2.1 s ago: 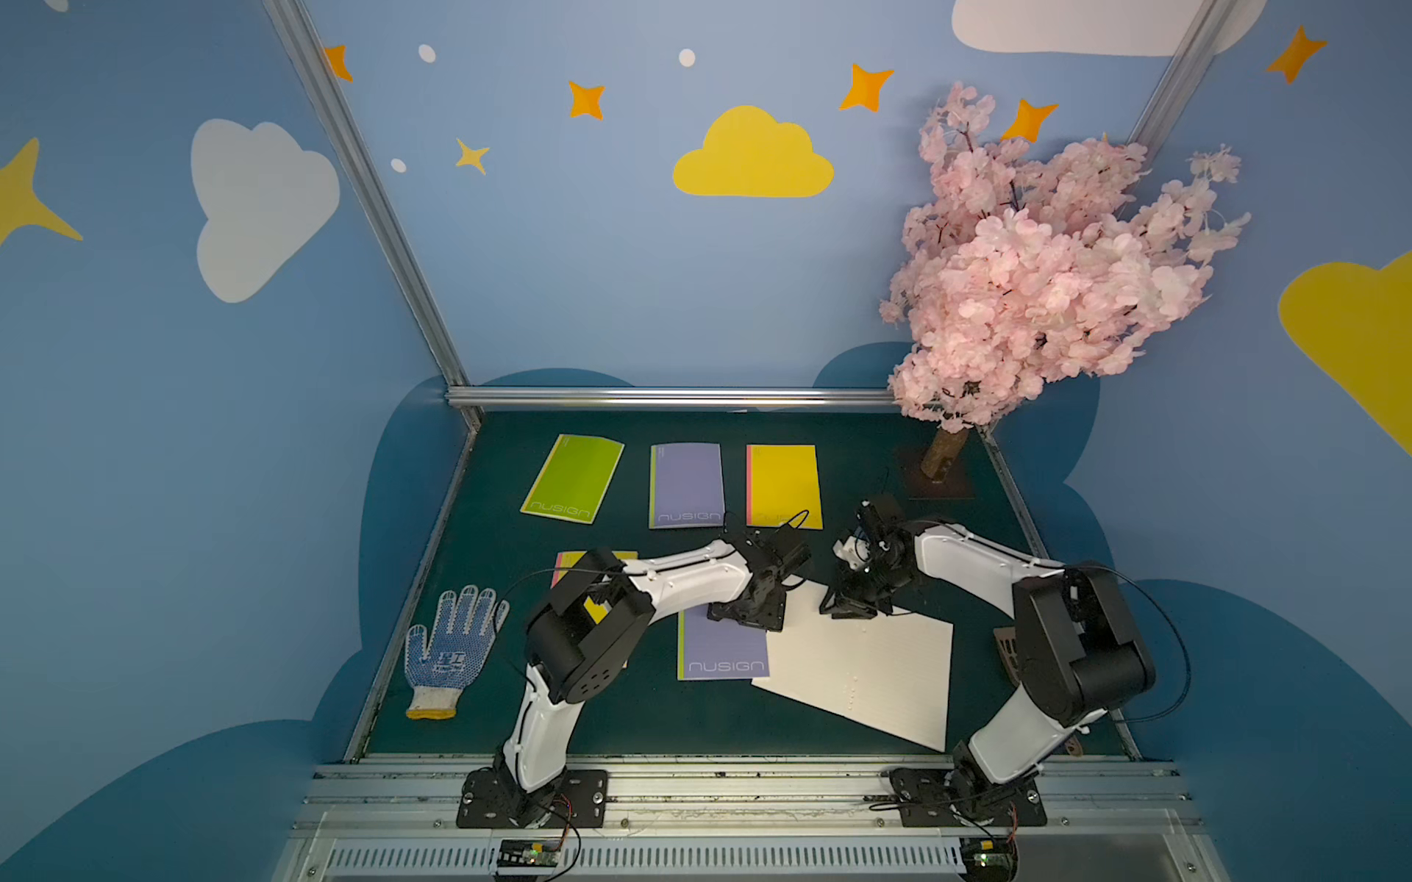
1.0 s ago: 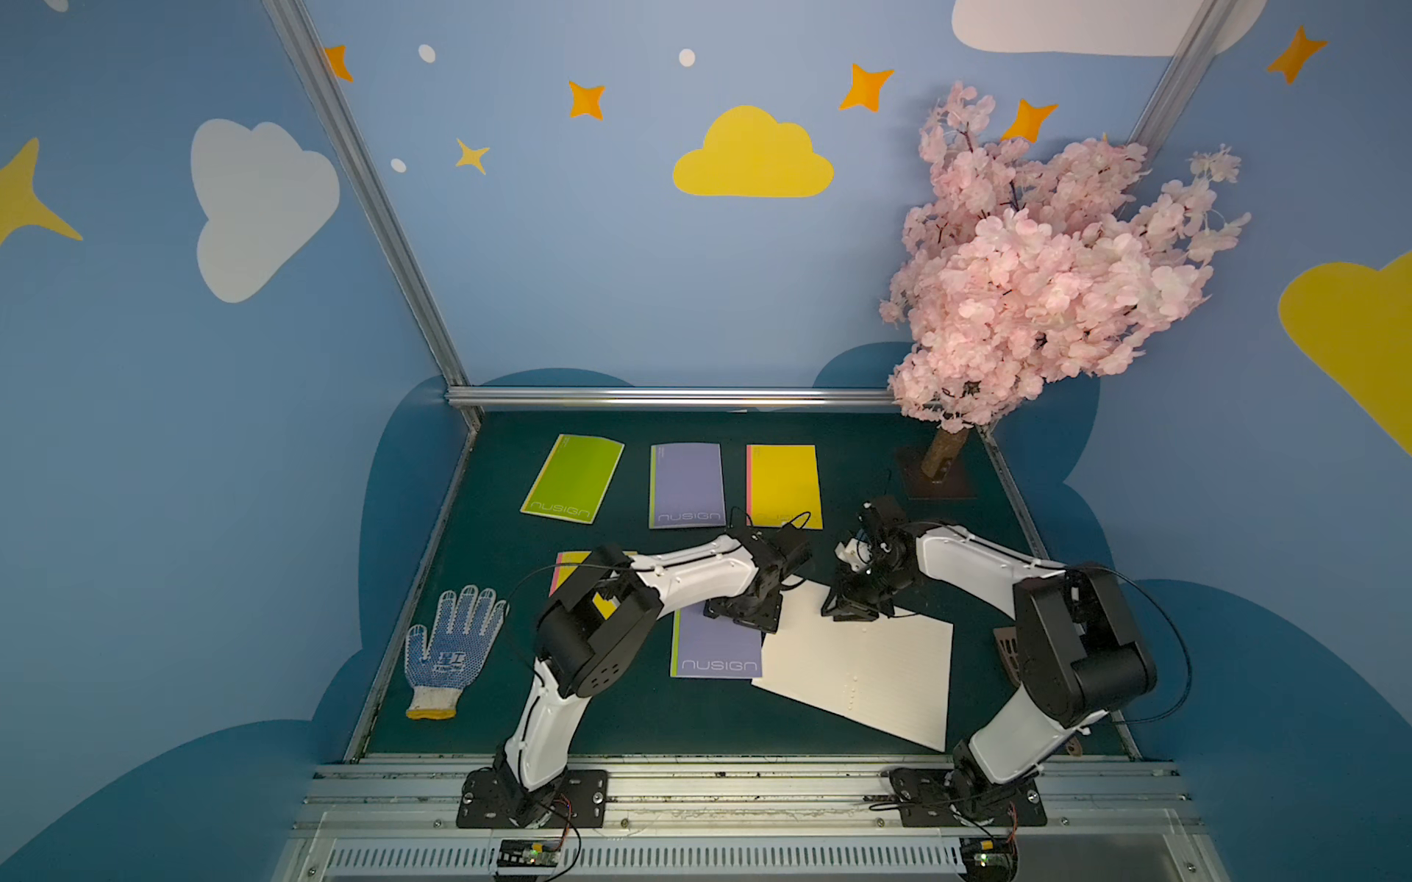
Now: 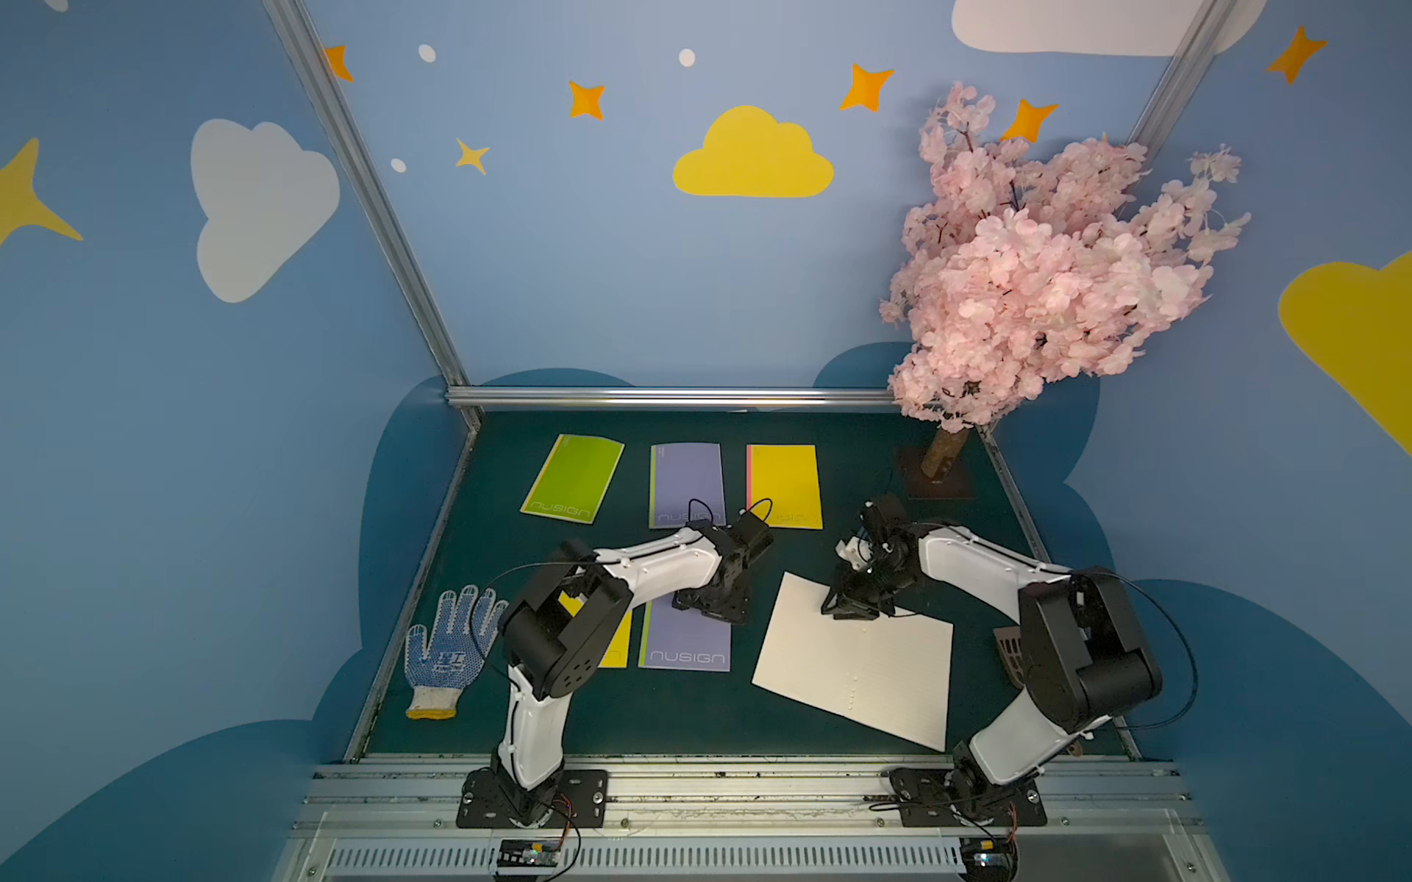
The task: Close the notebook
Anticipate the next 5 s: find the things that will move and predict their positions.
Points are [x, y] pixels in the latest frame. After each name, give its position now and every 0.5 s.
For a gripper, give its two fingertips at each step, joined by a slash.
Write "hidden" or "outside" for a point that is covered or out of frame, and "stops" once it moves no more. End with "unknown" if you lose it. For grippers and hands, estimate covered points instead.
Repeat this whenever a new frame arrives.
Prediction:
robot's left gripper: [691, 604]/[730, 614] [694, 599]/[734, 609] [727, 605]/[766, 611] [758, 612]/[794, 616] [766, 623]/[802, 628] stops
robot's right gripper: [824, 611]/[835, 615] [830, 611]/[842, 614] [848, 620]/[860, 625] [860, 625]/[873, 631] [864, 633]/[877, 638] [864, 635]/[877, 641] [861, 638]/[873, 644] [850, 637]/[861, 643] [839, 633]/[850, 638] [844, 627]/[857, 632] [859, 630]/[873, 635]

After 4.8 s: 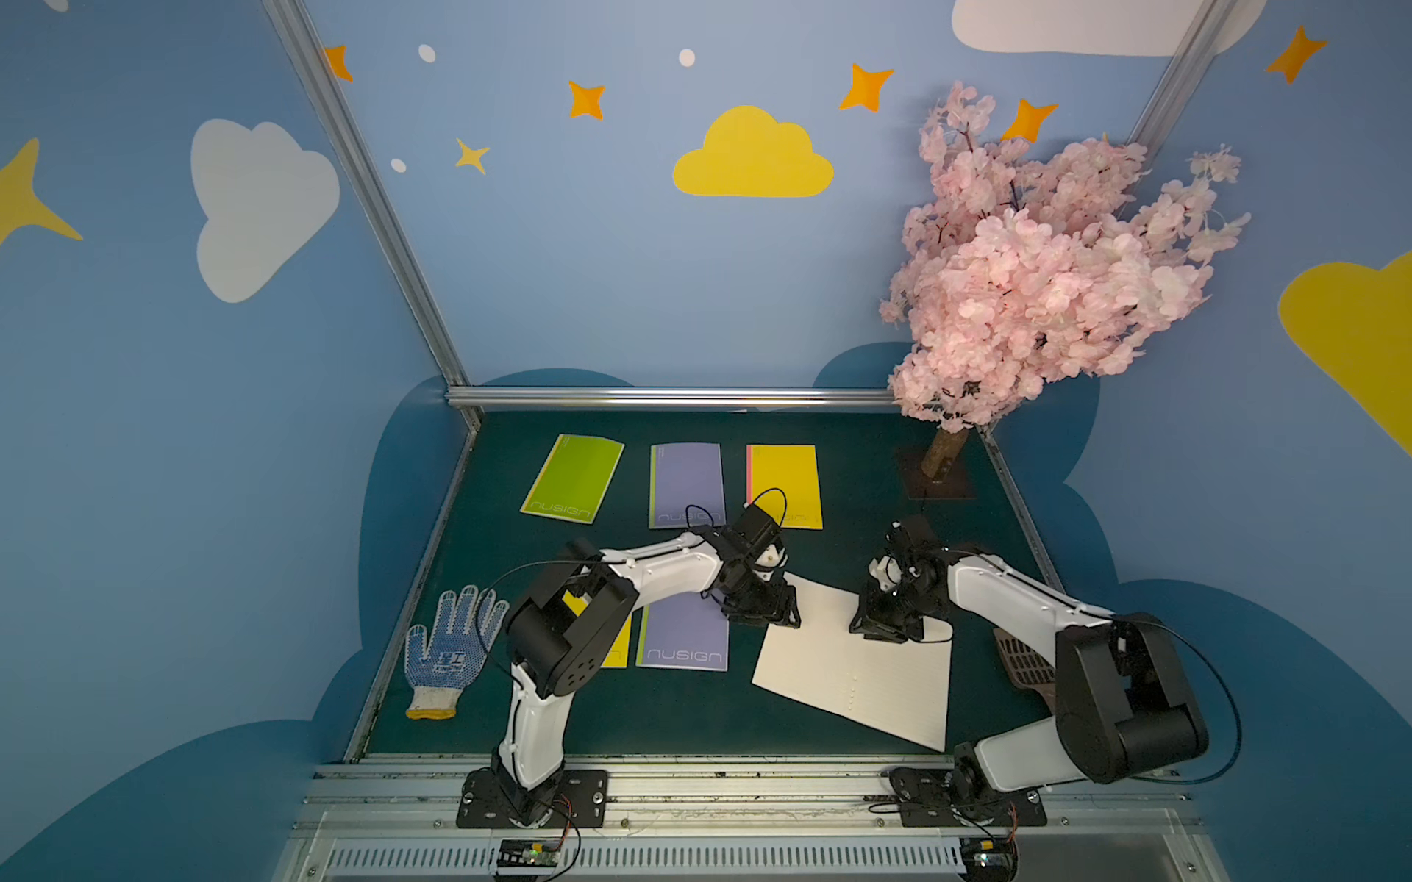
green notebook with white pages: [856, 657] [856, 657] [856, 657] [858, 657] [860, 656] [860, 655] [853, 653] [817, 637] [779, 622] [772, 617] [770, 615]
robot's left gripper: [767, 621]/[798, 623] [767, 622]/[800, 625] [773, 625]/[805, 628] [776, 624]/[806, 626] [790, 622]/[816, 624] [793, 620]/[801, 620] [791, 617]/[791, 617] [754, 608]/[754, 608] [714, 600]/[714, 600] stops
robot's right gripper: [852, 629]/[866, 634] [873, 640]/[888, 646] [873, 648]/[887, 654] [870, 647]/[883, 652] [867, 646]/[881, 652] [866, 646]/[879, 651] [863, 645]/[876, 651] [859, 627]/[872, 632] [856, 622]/[869, 627] [847, 618]/[860, 623] [841, 615]/[853, 620]

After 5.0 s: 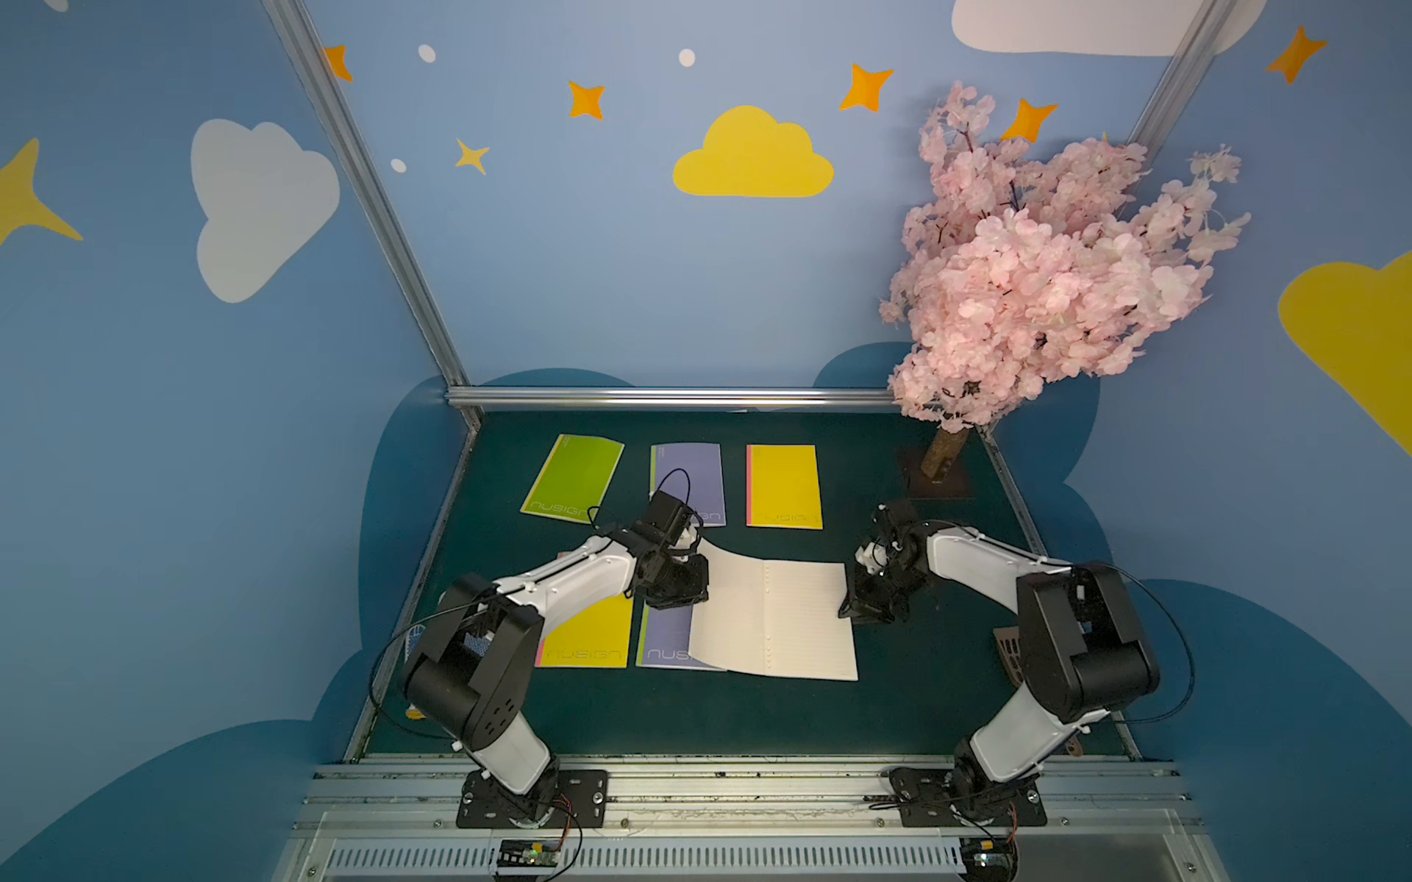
green notebook with white pages: [770, 615] [770, 615] [771, 614] [778, 612] [788, 611] [798, 611] stops
robot's left gripper: [706, 596]/[707, 596] [706, 596]/[708, 595] [706, 596]/[712, 595] [710, 585]/[720, 583] [735, 584]/[747, 583] [747, 583]/[761, 582] [766, 572]/[780, 571] [790, 580]/[803, 579] [795, 579]/[808, 579] [785, 581]/[799, 581] [758, 579]/[773, 578]
robot's right gripper: [841, 615]/[853, 620] [837, 612]/[849, 616] [836, 611]/[848, 616] [836, 612]/[848, 616] [836, 612]/[848, 616] [836, 612]/[848, 616] [835, 610]/[847, 615] [838, 600]/[849, 605] [849, 588]/[861, 593] [849, 587]/[862, 591] [820, 592]/[828, 594]

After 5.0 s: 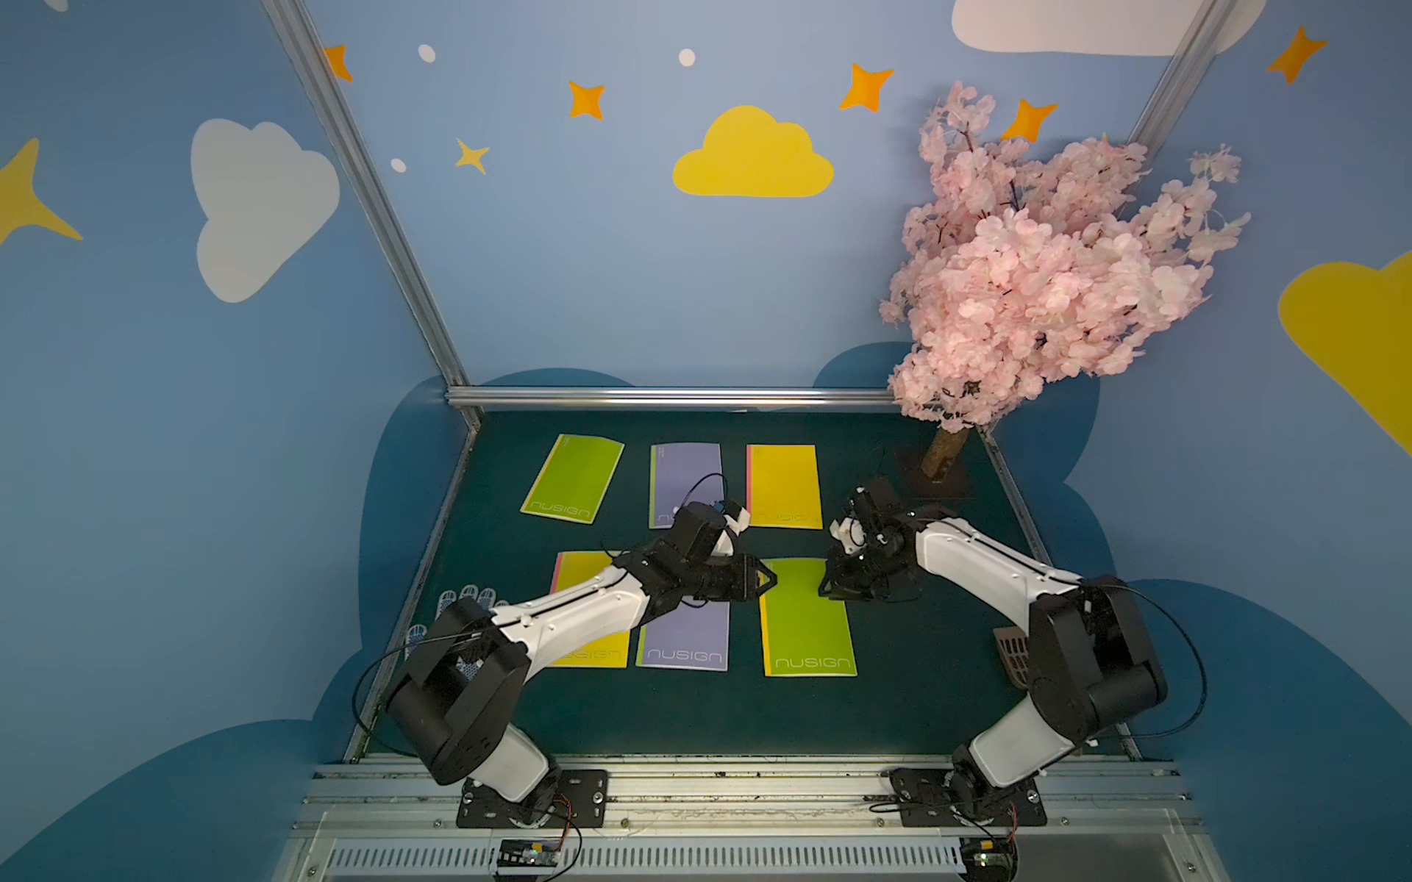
robot's left gripper: [761, 580]/[776, 579] [713, 574]/[729, 572] [690, 571]/[707, 568] [655, 564]/[675, 559] [620, 560]/[661, 553] [612, 535]/[661, 531] [588, 525]/[645, 518] [559, 528]/[617, 516] [534, 528]/[592, 524] [536, 543]/[590, 540] [539, 538]/[592, 535]
robot's right gripper: [821, 592]/[830, 594] [805, 602]/[809, 602] [797, 604]/[801, 605] [801, 582]/[808, 583] [821, 544]/[839, 545] [849, 524]/[894, 531] [872, 518]/[923, 528] [893, 519]/[947, 531] [895, 503]/[948, 515] [894, 508]/[946, 514] [897, 528]/[947, 529]

